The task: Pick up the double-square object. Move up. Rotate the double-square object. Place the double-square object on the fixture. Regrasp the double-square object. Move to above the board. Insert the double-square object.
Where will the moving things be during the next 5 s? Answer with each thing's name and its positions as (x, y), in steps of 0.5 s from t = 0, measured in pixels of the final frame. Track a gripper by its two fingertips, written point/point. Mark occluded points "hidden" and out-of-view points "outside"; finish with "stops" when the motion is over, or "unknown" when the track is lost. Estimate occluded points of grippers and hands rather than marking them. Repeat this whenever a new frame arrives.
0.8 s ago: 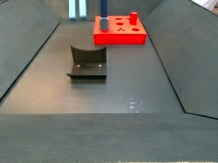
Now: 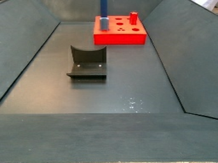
light blue double-square object: hidden hidden hidden hidden hidden hidden (103, 1) (103, 4) (102, 7) (104, 8) (104, 13)
gripper: outside outside outside outside outside outside outside outside outside outside (100, 7)/(108, 7)

